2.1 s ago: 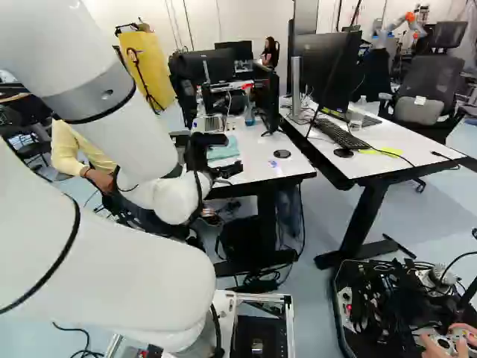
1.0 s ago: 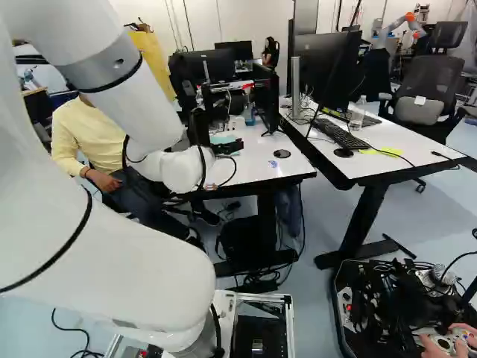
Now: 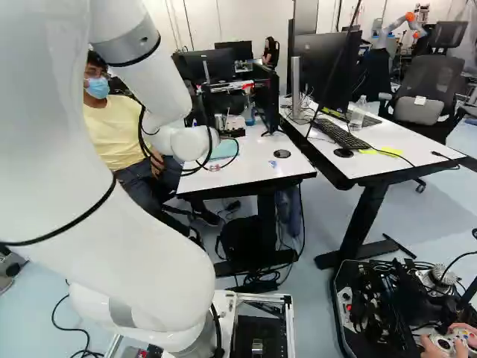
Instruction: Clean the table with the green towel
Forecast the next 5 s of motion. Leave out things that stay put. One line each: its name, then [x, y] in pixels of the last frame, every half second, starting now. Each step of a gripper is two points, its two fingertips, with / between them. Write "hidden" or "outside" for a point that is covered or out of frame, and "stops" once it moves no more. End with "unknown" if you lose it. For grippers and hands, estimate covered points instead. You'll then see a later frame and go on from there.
robot's right gripper: [212, 134]/[242, 133] [214, 132]/[242, 131] [213, 127]/[240, 126] [211, 130]/[238, 128] [212, 132]/[238, 130] [212, 133]/[238, 131] [213, 134]/[237, 133] [213, 137]/[237, 135] [213, 139]/[237, 138] [213, 142]/[237, 141] [213, 144]/[237, 143]

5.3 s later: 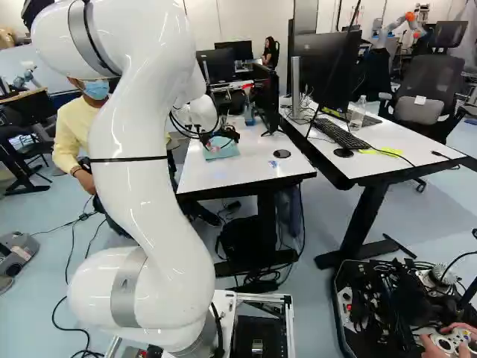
green towel: [222, 147] [221, 146] [221, 145] [222, 142] [222, 139] [222, 136] [222, 132] [223, 129] [226, 131] [231, 133] [236, 135]
robot's right gripper: [213, 145]/[237, 144] [219, 146]/[233, 145] [224, 146]/[228, 146] [224, 142]/[227, 142] [223, 136]/[226, 136] [222, 131]/[226, 131] [221, 126]/[225, 126] [222, 123]/[226, 123] [226, 125]/[230, 125] [230, 127]/[234, 127] [236, 129]/[240, 129]

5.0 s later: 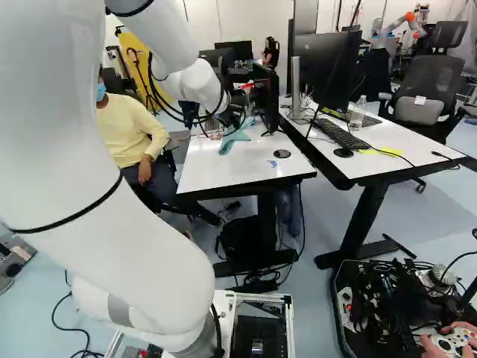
green towel: [236, 135] [242, 136] [246, 138] [248, 142] [250, 147] [251, 151] [250, 154] [250, 158] [249, 161] stops
robot's right gripper: [236, 129]/[240, 129] [242, 130]/[246, 130] [246, 131]/[250, 132] [247, 135]/[251, 136] [250, 138]/[254, 139] [252, 145]/[256, 145] [252, 147]/[256, 148] [251, 152]/[255, 153] [249, 157]/[253, 158] [248, 162]/[252, 163] [247, 164]/[251, 165]

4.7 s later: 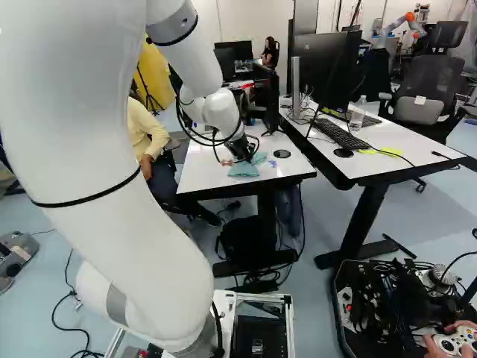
green towel: [247, 165] [251, 164] [256, 163] [267, 160] [271, 166] [262, 168] [253, 171] [244, 169] stops
robot's right gripper: [247, 164]/[251, 164] [250, 163]/[254, 164] [261, 161]/[265, 162] [272, 159]/[276, 160] [276, 165]/[280, 166] [267, 170]/[271, 171] [255, 170]/[259, 171] [244, 169]/[248, 169] [240, 166]/[244, 166] [240, 163]/[244, 164] [244, 161]/[248, 162]

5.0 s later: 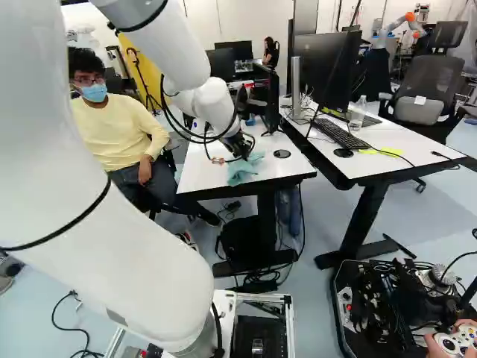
green towel: [244, 168] [244, 166] [246, 166] [250, 162] [251, 159] [250, 160] [250, 163] [250, 164] [257, 163] [267, 163] [271, 167]
robot's right gripper: [244, 161]/[248, 162] [243, 159]/[247, 160] [245, 158]/[249, 160] [252, 155]/[256, 156] [251, 153]/[255, 154] [251, 154]/[255, 154] [250, 160]/[253, 160] [250, 161]/[254, 161] [260, 159]/[264, 159] [271, 160]/[275, 161] [278, 165]/[282, 166]

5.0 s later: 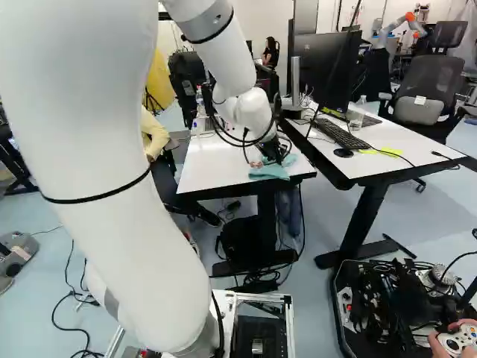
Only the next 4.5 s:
green towel: [271, 167] [265, 165] [258, 163] [250, 162] [250, 162] [250, 162] [245, 161] [240, 162] [239, 162] [245, 159]
robot's right gripper: [278, 165]/[282, 166] [268, 163]/[272, 164] [257, 160]/[261, 160] [249, 158]/[253, 158] [249, 158]/[252, 158] [249, 158]/[252, 158] [245, 154]/[249, 155] [238, 155]/[242, 155] [238, 155]/[242, 156] [243, 152]/[247, 153]

